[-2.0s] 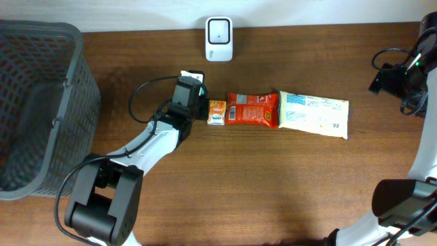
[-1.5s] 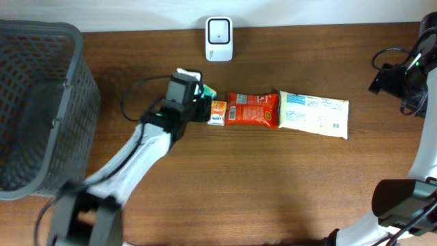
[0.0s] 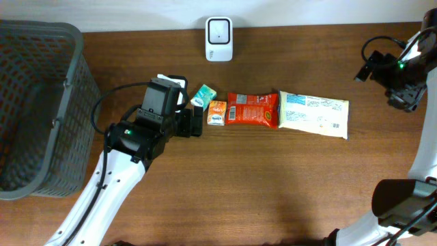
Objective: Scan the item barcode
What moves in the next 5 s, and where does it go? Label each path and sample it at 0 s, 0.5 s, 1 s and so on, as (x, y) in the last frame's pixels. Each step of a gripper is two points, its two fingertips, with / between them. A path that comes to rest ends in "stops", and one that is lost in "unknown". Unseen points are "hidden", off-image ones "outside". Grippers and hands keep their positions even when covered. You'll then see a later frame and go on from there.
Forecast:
large yellow snack bag: (314, 115) (314, 115) (314, 115) (320, 113) (328, 109) (330, 108) (336, 109) (338, 109) (325, 106) (312, 102) (305, 100)
robot's right gripper: (355, 78)/(386, 99) (300, 118)/(331, 124) (272, 123)/(301, 112) (286, 121)/(313, 111) (300, 117)/(300, 117) (299, 65)/(299, 65) (358, 97)/(370, 108) (361, 93)/(381, 103) (323, 113)/(350, 118) (300, 82)/(322, 92) (296, 101)/(323, 99)

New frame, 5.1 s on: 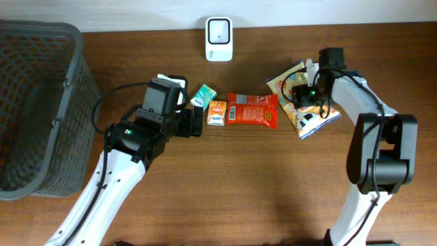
large yellow snack bag: (304, 99) (290, 94) (275, 83) (259, 71) (246, 43) (235, 35) (316, 78) (433, 131) (436, 133) stops
robot's right gripper: (294, 102)/(317, 99) (292, 92)/(294, 93) (276, 73)/(276, 73) (258, 77)/(258, 77) (258, 51)/(258, 51) (233, 45)/(233, 45) (349, 39)/(349, 39) outside (289, 82)/(315, 91) (249, 103)/(276, 109) (256, 100)/(257, 100)

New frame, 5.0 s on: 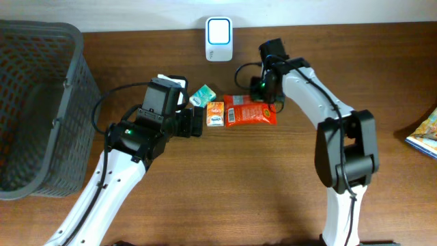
red snack packet: (250, 109) (249, 115) (248, 118) (257, 116) (329, 115) (315, 112) (306, 111) (306, 107) (251, 38) (241, 40) (316, 61)
robot's right gripper: (256, 100)/(257, 100) (258, 116)/(283, 115) (253, 105)/(280, 103) (268, 110)/(268, 110) (343, 85)/(343, 85) (274, 100)/(300, 106) (302, 113)/(331, 124) (302, 109)/(317, 118) (257, 51)/(257, 51) (208, 41)/(208, 41) (336, 34)/(336, 35)

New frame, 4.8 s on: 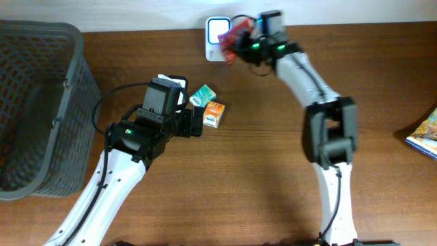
red snack packet: (235, 41) (389, 83) (408, 115) stops
small orange tissue pack: (214, 114) (214, 114) (214, 114) (214, 114) (212, 115) (212, 117) (240, 80) (243, 42) hidden hidden hidden
robot's right gripper: (230, 46)/(231, 46) (403, 87)/(404, 87) (379, 84)/(402, 106) (223, 93)/(245, 99) (205, 111)/(222, 119) (215, 119)/(215, 119) (248, 99)/(248, 99) (235, 13)/(236, 13) (224, 28)/(224, 28) (240, 20)/(240, 20) (411, 60)/(412, 60)

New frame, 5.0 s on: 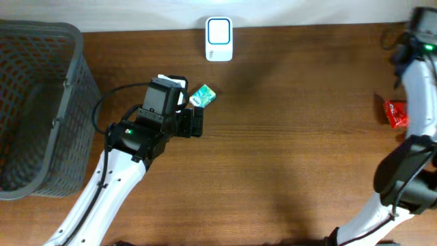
small green tissue pack: (203, 96) (203, 96) (203, 96) (203, 96) (202, 97) (210, 101) (224, 108) (238, 114) (238, 114) (237, 111) (228, 101)
robot's right gripper: (420, 65)/(420, 66) (430, 100)/outside (298, 60)/(321, 73) (206, 93)/(222, 104) (199, 98)/(210, 106) (213, 100)/(213, 100) (230, 107)/(230, 107) (251, 98)/(273, 103) (223, 107)/(238, 106) (234, 106)/(234, 106) (229, 98)/(230, 98)

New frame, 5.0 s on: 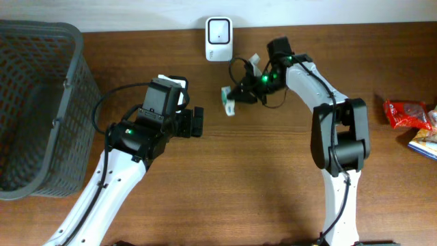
small green tissue pack: (228, 101) (234, 108) (233, 108) (228, 106) (218, 78) (227, 16) hidden (425, 123) stops
robot's right gripper: (229, 98)/(230, 98) (263, 107)/(271, 110) (237, 109)/(245, 108) (229, 107)/(229, 107) (224, 97)/(224, 97) (235, 16)/(235, 16) (291, 19)/(291, 19) (430, 103)/(431, 103) (428, 107)/outside (320, 116)/(359, 133) (315, 130)/(355, 145)

